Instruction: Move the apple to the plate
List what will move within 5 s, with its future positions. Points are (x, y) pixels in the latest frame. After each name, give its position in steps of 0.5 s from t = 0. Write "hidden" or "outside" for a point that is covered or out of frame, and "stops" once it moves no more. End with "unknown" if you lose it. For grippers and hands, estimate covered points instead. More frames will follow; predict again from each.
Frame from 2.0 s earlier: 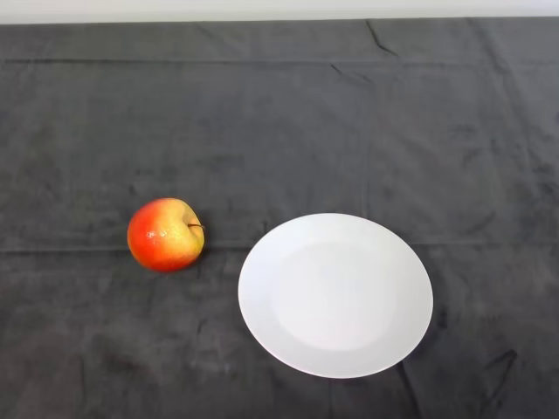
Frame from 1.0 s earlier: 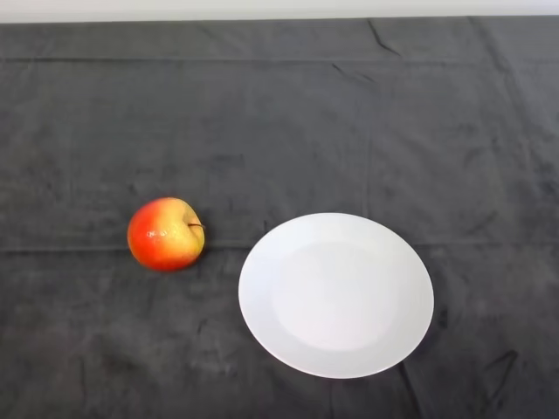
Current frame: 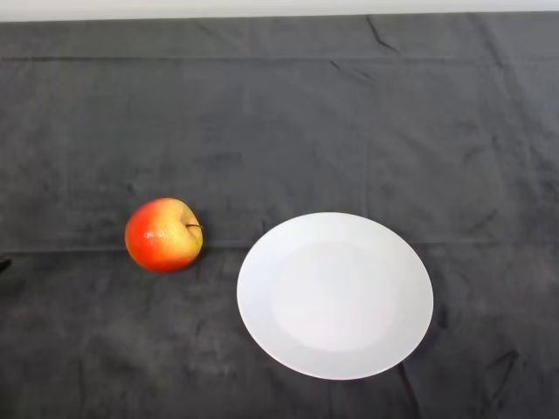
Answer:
red and yellow apple: (165, 235) (165, 235) (165, 235) (169, 236) (188, 248) (195, 254) (191, 214) (222, 204) (291, 239) (306, 263) (305, 258)
robot's left hand: outside (40, 210) (128, 213) (182, 234) (213, 256) (220, 265) (221, 223) (261, 228) (321, 262) (327, 283) (313, 260)

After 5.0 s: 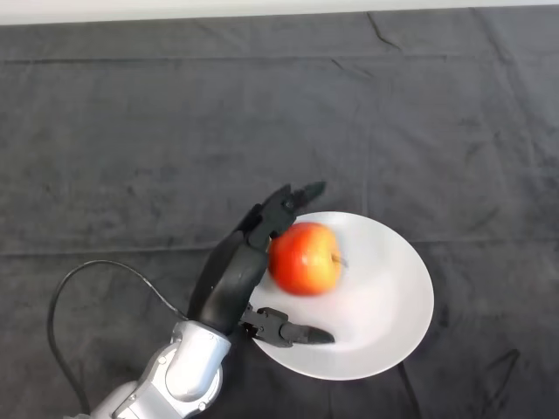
red and yellow apple: (305, 258) (306, 264) (321, 298) (312, 284) (320, 292) (307, 287) (316, 290) stops
robot's left hand: (313, 260) (296, 262) (231, 223) (145, 200) (38, 201) outside outside outside outside outside outside

